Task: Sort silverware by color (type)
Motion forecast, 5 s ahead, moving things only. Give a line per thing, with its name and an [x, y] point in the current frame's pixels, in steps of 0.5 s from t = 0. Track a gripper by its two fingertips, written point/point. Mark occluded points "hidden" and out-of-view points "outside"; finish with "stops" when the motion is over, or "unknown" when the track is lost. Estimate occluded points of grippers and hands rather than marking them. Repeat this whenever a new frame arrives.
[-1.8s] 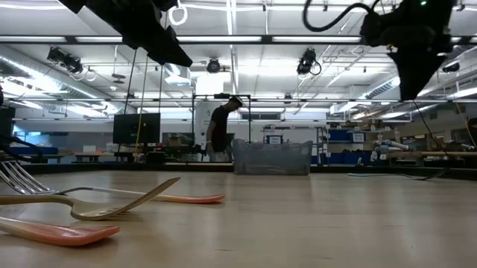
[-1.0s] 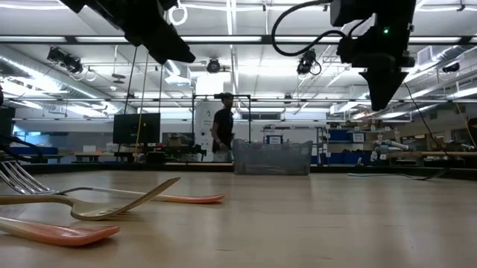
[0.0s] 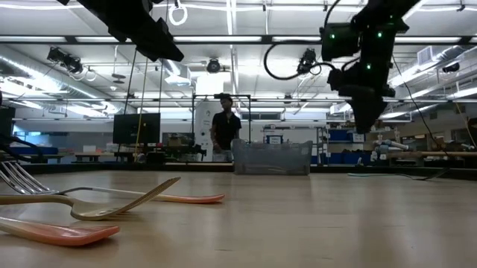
teal-handled fork: [399, 175] [399, 175] [399, 175] [399, 175] [399, 175] [399, 175] [396, 175] [392, 176] [346, 154] [300, 132] [283, 88]
robot's left gripper: [181, 57]/[173, 48] [181, 57]/[173, 48] [181, 57]/[173, 48] [179, 59]/[171, 50] [179, 59]/[171, 50] [179, 59]/[172, 50] [179, 59]/[171, 50] [181, 49]/[171, 42] [188, 69]/[179, 64] [216, 68]/[210, 66] [237, 47]/[240, 36]
robot's right gripper: [360, 132]/[366, 130] [376, 154]/[384, 152] [377, 158]/[385, 157] [380, 158]/[388, 157] [386, 169]/[394, 168] [389, 172]/[395, 172] [393, 178]/[398, 177] [391, 178]/[392, 178] [341, 165]/[342, 165] [303, 136]/[304, 137] [261, 68]/[261, 70]

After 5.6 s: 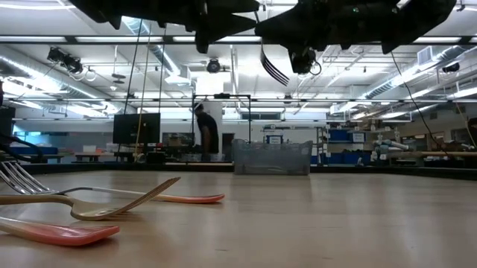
teal-handled fork: [263, 36] [262, 37] [262, 37] [258, 44] [238, 50] [164, 63] [83, 24] [39, 22] [21, 36] [13, 53] [6, 70]
robot's left gripper: [254, 23]/[257, 6] [260, 18]/[262, 7] [261, 12]/[261, 10] [261, 17]/[261, 15] [250, 46]/[250, 44] [187, 58]/[187, 55] [119, 24]/[119, 19] [45, 25]/[45, 21] outside outside outside
robot's right gripper: [257, 29]/[257, 31] [256, 31]/[255, 33] [256, 30]/[256, 32] [258, 38]/[258, 49] [262, 42]/[263, 60] [284, 27]/[282, 49] [280, 70]/[282, 85] [258, 87]/[262, 100] [250, 86]/[255, 95] [248, 90]/[253, 98] [248, 90]/[253, 98]

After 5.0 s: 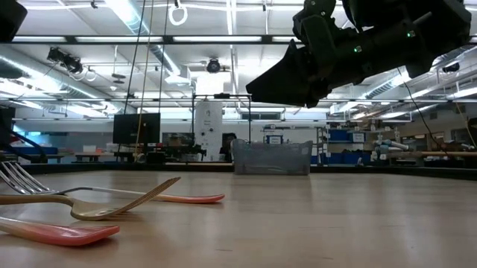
robot's left gripper: outside outside outside outside outside outside [78, 41]/[74, 24] [114, 74]/[109, 59] [126, 120]/[120, 110] [125, 148]/[118, 141] [109, 185]/[99, 185]
robot's right gripper: [248, 90]/[253, 98] [248, 90]/[253, 98] [248, 90]/[253, 98] [248, 90]/[253, 98] [248, 90]/[253, 99] [248, 89]/[252, 101] [256, 98]/[259, 110] [266, 98]/[267, 112] [276, 90]/[274, 106] [282, 95]/[280, 110] [284, 99]/[281, 114]

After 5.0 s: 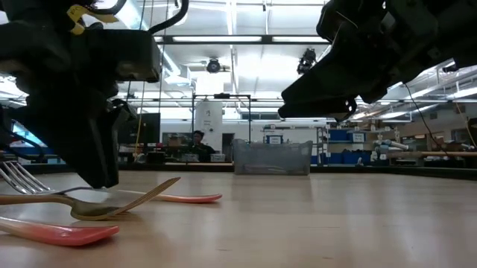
silver fork with red handle: [107, 190] [111, 188] [109, 186] [111, 177] [159, 141] [198, 114] [219, 104] [233, 100] [249, 100] [261, 100] [270, 100]
robot's left gripper: [109, 185]/[99, 185] [100, 190]/[90, 194] [96, 191]/[94, 192] [97, 178]/[97, 178] [161, 129]/[161, 129] [188, 114]/[188, 114] [208, 103]/[208, 103] [219, 96]/[218, 96] [237, 101]/[237, 101] [252, 103]/[252, 104] [260, 94]/[260, 95]
robot's right gripper: [284, 99]/[281, 114] [284, 99]/[281, 114] [284, 99]/[281, 114] [284, 99]/[281, 114] [284, 99]/[282, 114] [285, 99]/[282, 114] [283, 100]/[281, 114] [282, 102]/[280, 110] [273, 95]/[276, 103] [267, 100]/[273, 106] [265, 103]/[272, 106]

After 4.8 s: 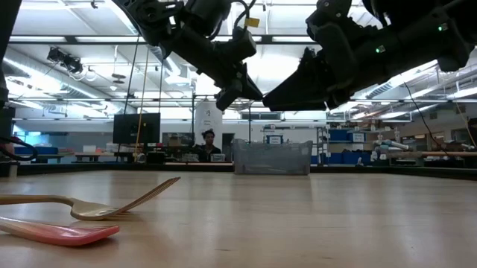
silver fork with red handle: [268, 100] [272, 100] [276, 100] [273, 108] [269, 113] [267, 112] [273, 103] [281, 95] [283, 93] [288, 96] [290, 100]
robot's left gripper: [260, 97]/[260, 97] [263, 95]/[263, 95] [271, 103]/[271, 104] [266, 112]/[266, 112] [263, 116]/[263, 116] [260, 116]/[260, 116] [271, 104]/[271, 104] [277, 97]/[277, 97] [277, 95]/[278, 95] [274, 98]/[277, 99] [255, 101]/[258, 102]
robot's right gripper: [265, 103]/[271, 107] [264, 101]/[271, 105] [265, 104]/[271, 107] [285, 79]/[293, 77] [290, 96]/[294, 87] [294, 106]/[291, 92] [290, 104]/[285, 91] [286, 98]/[283, 90] [285, 95]/[285, 95] [290, 99]/[289, 99] [291, 103]/[291, 103]

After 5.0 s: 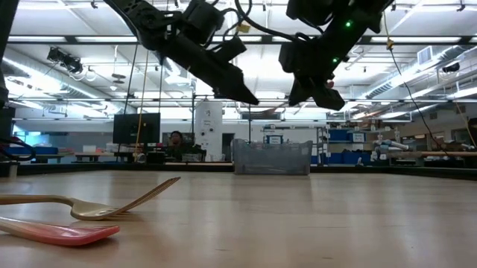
silver fork with red handle: [290, 100] [289, 108] [286, 117] [281, 125] [276, 134] [274, 151] [273, 166] stops
robot's left gripper: [255, 101]/[258, 102] [236, 93]/[239, 95] [216, 85]/[219, 86] [207, 90]/[210, 92] [207, 90]/[209, 92] [207, 89]/[210, 91] [207, 90]/[210, 92] [199, 109]/[199, 110] [181, 127]/[178, 127] [167, 137]/[163, 138] [158, 121]/[155, 118]
robot's right gripper: [291, 103]/[291, 103] [291, 111]/[291, 111] [280, 128]/[280, 128] [276, 133]/[276, 133] [272, 137]/[272, 137] [270, 138]/[272, 137] [267, 138]/[270, 136] [257, 130]/[260, 129] [241, 117]/[243, 117] [230, 103]/[231, 103] [226, 92]/[227, 94]

